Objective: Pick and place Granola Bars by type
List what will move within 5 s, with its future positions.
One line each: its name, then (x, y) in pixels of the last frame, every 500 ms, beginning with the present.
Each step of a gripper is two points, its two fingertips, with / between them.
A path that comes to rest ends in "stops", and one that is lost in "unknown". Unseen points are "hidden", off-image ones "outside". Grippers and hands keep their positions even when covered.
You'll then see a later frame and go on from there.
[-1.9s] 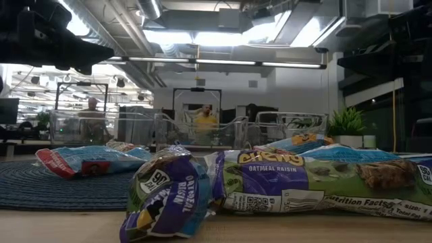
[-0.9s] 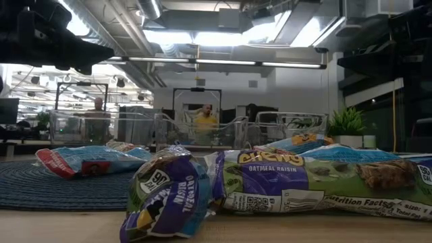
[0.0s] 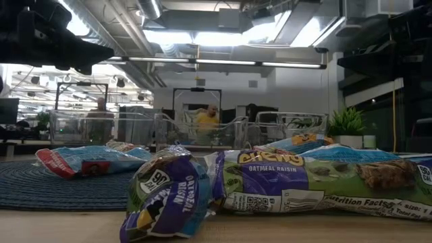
robot's left gripper: (113, 53)/(112, 53) (113, 53)/(112, 53) (113, 53)/(112, 53) (113, 53)/(112, 53) (113, 53)/(112, 53) (113, 53)/(112, 53) (113, 53)/(112, 53) (113, 52)/(112, 52) (113, 21)/(113, 21) (115, 30)/(115, 29) (115, 38)/(115, 37)
robot's right gripper: (340, 63)/(338, 64) (340, 63)/(338, 64) (340, 63)/(338, 64) (340, 63)/(338, 64) (340, 63)/(338, 64) (340, 63)/(338, 64) (340, 60)/(338, 60) (345, 24)/(342, 27) stops

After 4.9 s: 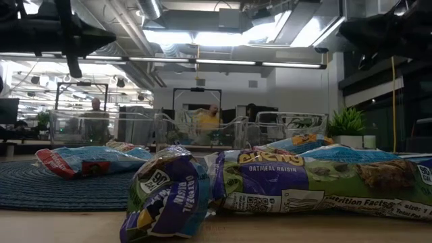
blue and red granola bar: (126, 149) (126, 149) (126, 149) (126, 149) (126, 149) (126, 149) (125, 150) (127, 146) (139, 122) (150, 65) (157, 22)
robot's left gripper: (115, 38)/(115, 37) (115, 38)/(115, 37) (112, 20)/(112, 18) (135, 7)/(135, 6) (127, 28)/(126, 24) (108, 91)/(94, 87) (120, 128)/(101, 129) (119, 156)/(102, 159) (131, 116)/(130, 116) (168, 21)/(168, 21) (156, 19)/(156, 19)
robot's right gripper: (342, 26)/(340, 29) (344, 20)/(342, 23) (341, 20)/(339, 24) (309, 6)/(311, 18) (263, 11)/(268, 26) (251, 16)/(258, 32) (253, 21)/(260, 36) (257, 28)/(263, 42) stops

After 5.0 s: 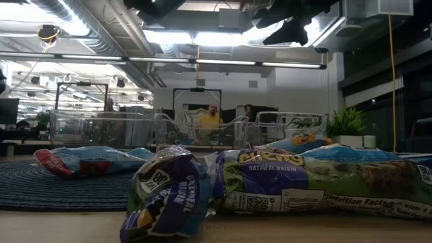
blue and red granola bar: (157, 22) (134, 46) (127, 76) (120, 105) (113, 131) (110, 141) (107, 147) stops
robot's left gripper: (156, 19)/(156, 19) (123, 49)/(123, 49) (107, 90)/(108, 90) (104, 118)/(105, 118) (104, 135)/(104, 135) (103, 133)/(105, 133) (131, 82)/(134, 81) (149, 34)/(148, 30) (144, 6)/outside (141, 37)/(138, 27) (128, 87)/(130, 78)
robot's right gripper: (257, 28)/(264, 43) (257, 28)/(261, 39) (255, 26)/(259, 35) (256, 31)/(261, 40) stops

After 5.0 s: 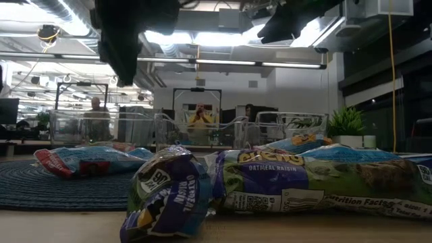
blue and red granola bar: (91, 161) (91, 161) (88, 160) (90, 159) (103, 139) (151, 46) (166, 30) (143, 17) (122, 26) (119, 53) (116, 86)
robot's left gripper: (128, 87)/(130, 78) (133, 125)/(142, 115) (135, 155)/(144, 152) (139, 156)/(144, 155) (140, 135)/(140, 135) (164, 21)/(164, 21) (166, 14)/(166, 14) outside (125, 8)/(125, 8) (126, 41)/(126, 41) (127, 79)/(127, 79)
robot's right gripper: (258, 36)/(262, 42) (262, 42)/(265, 47) (264, 46)/(268, 51) (264, 46)/(268, 51) (264, 46)/(268, 51) (264, 45)/(268, 51) (259, 37)/(263, 47) (258, 29)/(259, 42) stops

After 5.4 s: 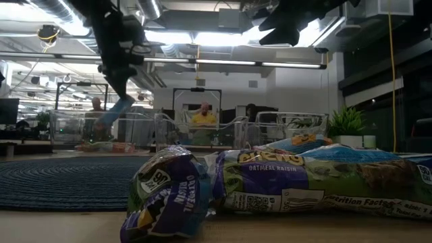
blue and red granola bar: (113, 113) (107, 121) (101, 129) (97, 136) (97, 140) stops
robot's left gripper: (124, 97)/(124, 97) (120, 112)/(120, 112) (110, 122)/(110, 122) (110, 121)/(110, 122) (138, 74)/(139, 76) (143, 25)/(143, 21) (132, 22)/(132, 18) (132, 20)/(132, 16) (132, 14)/(130, 10) (131, 14)/(130, 10) (128, 8)/(127, 4)
robot's right gripper: (259, 29)/(260, 43) (259, 29)/(260, 43) (259, 29)/(260, 43) (259, 29)/(260, 43) (259, 28)/(260, 42) (267, 8)/(258, 25) (278, 13)/(268, 35) (299, 27)/(292, 71) (296, 111)/(302, 134) (295, 142)/(305, 154) (301, 145)/(304, 150)

